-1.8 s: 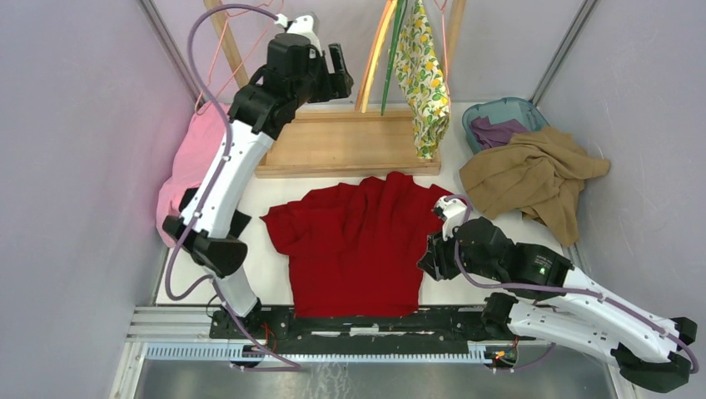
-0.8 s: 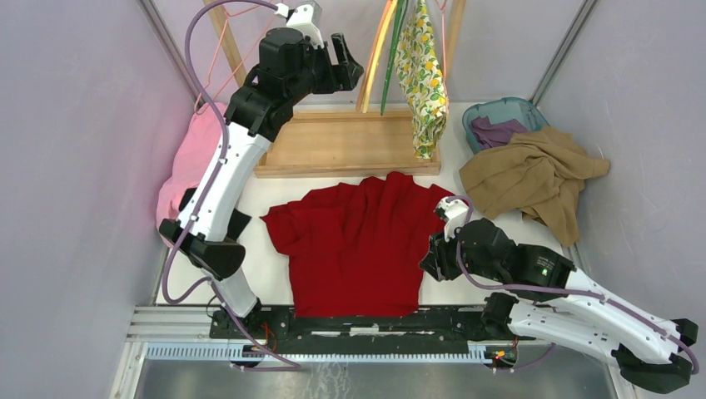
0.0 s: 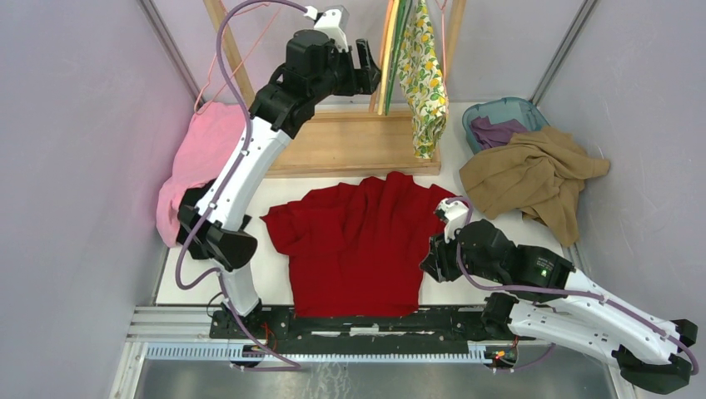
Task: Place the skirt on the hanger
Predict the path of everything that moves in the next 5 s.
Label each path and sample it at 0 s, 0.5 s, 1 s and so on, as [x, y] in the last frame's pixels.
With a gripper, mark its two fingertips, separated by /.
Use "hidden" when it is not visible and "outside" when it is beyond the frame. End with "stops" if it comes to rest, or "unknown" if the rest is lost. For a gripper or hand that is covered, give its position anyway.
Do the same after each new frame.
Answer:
yellow hanger: [388, 50] [390, 50] [391, 51] [377, 50] [352, 48] [336, 48] [335, 48] [327, 48] [325, 47] stops
orange hanger: [383, 48] [381, 48] [380, 48] [363, 48] [340, 48] [325, 48] [322, 48] [314, 48] [311, 47] stops
green hanger: [396, 47] [398, 47] [399, 47] [388, 47] [381, 47] stops
robot's left gripper: [355, 74]/[383, 75] [368, 65]/[397, 69] [366, 62]/[389, 63] [361, 53]/[368, 53] [331, 52]/[336, 52] [322, 48]/[327, 48] [320, 69]/[326, 70] [302, 52]/[309, 53] [305, 56]/[311, 57] [296, 63]/[302, 63] [300, 63]/[306, 64]
robot's right gripper: [420, 265]/[428, 260] [420, 266]/[428, 261] [419, 267]/[428, 261] [419, 268]/[427, 262] [419, 268]/[427, 262] [419, 268]/[427, 263] [418, 268]/[426, 263] [415, 269]/[423, 264] [398, 245]/[406, 239] [340, 103]/[363, 97] [319, 68]/[336, 69]

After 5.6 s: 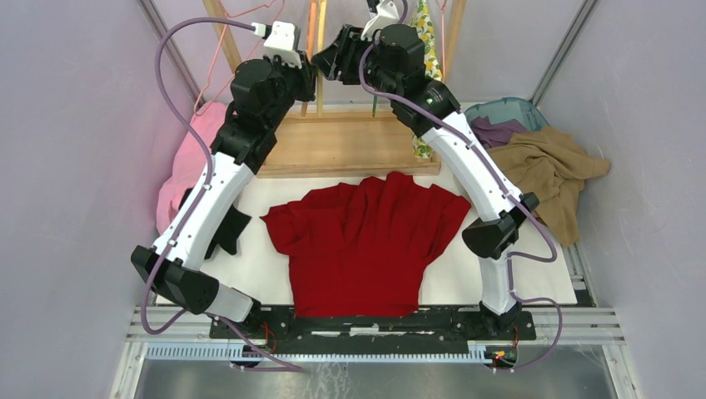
yellow hanger: [321, 48] [331, 48] [345, 48] [350, 48] [343, 48] [345, 56] [361, 108] [382, 166] [402, 215] [422, 255] [425, 259]
robot's left gripper: [313, 64]/[319, 66] [316, 65]/[322, 66] [316, 64]/[322, 66] [317, 64]/[323, 65] [317, 64]/[323, 65] [316, 63]/[323, 64] [298, 69]/[325, 74] [278, 101]/[308, 104] [286, 164]/[313, 165] [310, 251]/[333, 258] [301, 297]/[326, 306]
robot's right gripper: [315, 57]/[331, 58] [326, 59]/[336, 60] [341, 59]/[351, 59] [352, 69]/[352, 69] [342, 69]/[342, 69] [342, 74]/[342, 74] [370, 136]/[370, 136] [406, 195]/[406, 195] [434, 253]/[434, 253] [458, 289]/[458, 289] [466, 296]/[466, 296]

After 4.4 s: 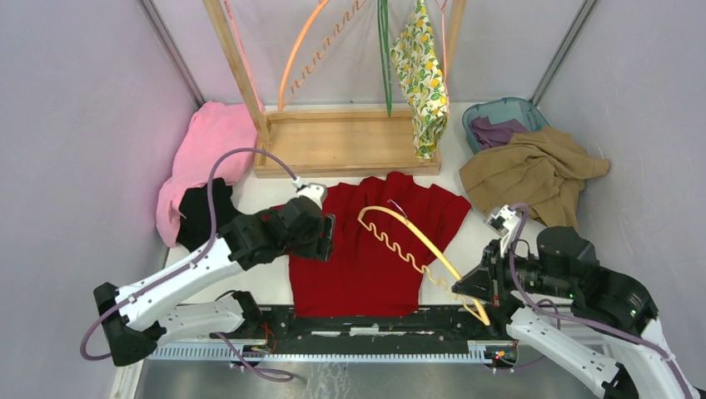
red skirt: [361, 240] [361, 240] [361, 240] [361, 240] [364, 239] [371, 236] [375, 234] [376, 234] [376, 234] [377, 234] [382, 233]
yellow hanger: [421, 255] [425, 258] [428, 261] [431, 265] [430, 270] [436, 294] [433, 307] [428, 313] [431, 317] [431, 317] [422, 296]
orange hanger: [310, 42] [309, 42] [308, 42] [310, 42] [310, 44] [315, 46] [319, 46] [321, 46] stops
robot's left gripper: [309, 243]/[332, 248] [303, 292]/[328, 301] [300, 305]/[325, 315] [296, 299]/[320, 307] [310, 296]/[310, 296] [334, 271]/[334, 271] [340, 256]/[340, 256] [344, 250]/[344, 250] [343, 249]/[343, 249] [344, 249]/[344, 249] [356, 252]/[356, 252]
robot's right gripper: [453, 285]/[453, 285] [466, 296]/[466, 296] [465, 297]/[465, 297] [465, 297]/[465, 297] [463, 300]/[463, 300] [471, 324]/[471, 324] [478, 342]/[478, 342] [472, 340]/[472, 340] [479, 348]/[479, 348] [472, 342]/[472, 342] [453, 315]/[453, 315]

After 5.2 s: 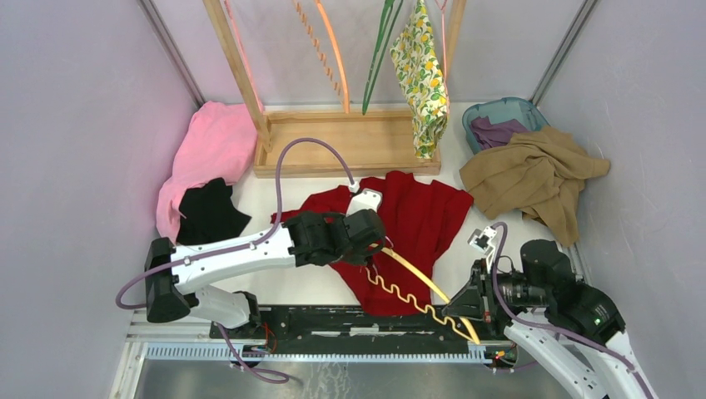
yellow hanger: [417, 287] [413, 272] [408, 267] [404, 262] [402, 259] stops
robot's left gripper: [361, 250]/[361, 250] [381, 240]/[381, 240] [384, 241]/[384, 241] [375, 238]/[385, 242] [364, 233]/[380, 241] [363, 216]/[380, 224] [359, 222]/[374, 231] [365, 215]/[380, 223] [367, 218]/[383, 226] [375, 219]/[376, 220] [369, 214]/[379, 219]
robot's right gripper: [443, 308]/[443, 308] [430, 296]/[430, 296] [423, 289]/[423, 289] [417, 282]/[417, 282] [413, 277]/[413, 277] [410, 277]/[410, 277] stops

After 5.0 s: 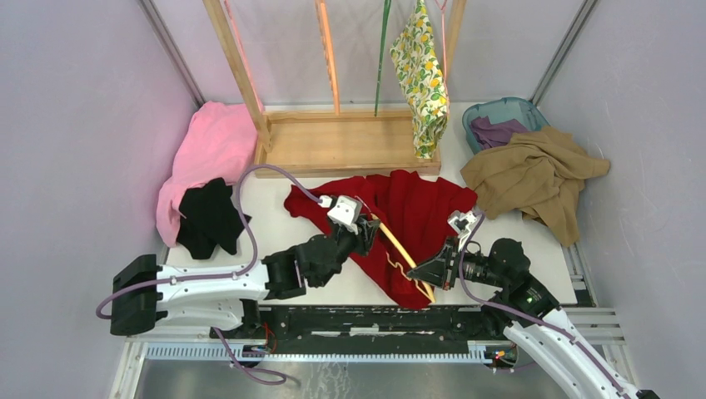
yellow hanger: [399, 255] [399, 253] [399, 252] [398, 252] [397, 250] [397, 252] [399, 252] [394, 251] [385, 251] [381, 251] [377, 252]
robot's left gripper: [370, 214]/[379, 219] [370, 213]/[382, 219] [365, 211]/[377, 216] [356, 214]/[367, 220] [360, 214]/[371, 220] [355, 208]/[366, 214] [365, 209]/[368, 210] [367, 208]/[367, 208] [357, 216]/[357, 216] [346, 220]/[346, 220] [340, 220]/[340, 220]

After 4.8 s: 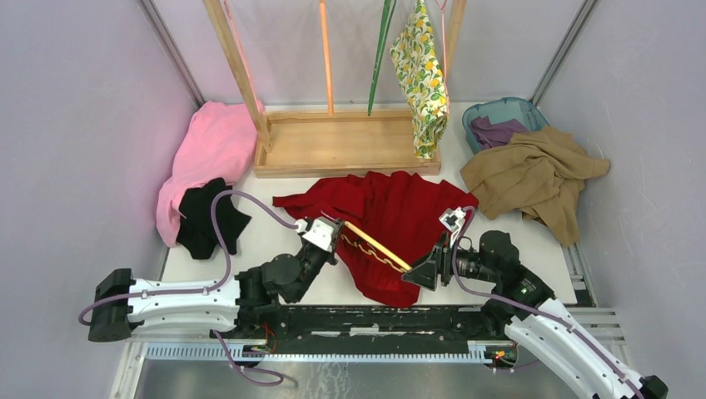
red skirt: [387, 226] [382, 228] [376, 231] [372, 233] stops
robot's left gripper: [343, 219]/[343, 219] [337, 223]/[337, 223] [339, 223]/[341, 225] [336, 221]/[357, 233] [339, 208]/[362, 218] [349, 206]/[370, 216] [346, 214]/[367, 221] [335, 209]/[356, 214] [338, 214]/[358, 219] [346, 215]/[359, 218] [353, 215]/[354, 216]
robot's right gripper: [402, 276]/[409, 267] [412, 266]/[421, 258] [409, 270]/[409, 270] [408, 273]/[408, 273] stops

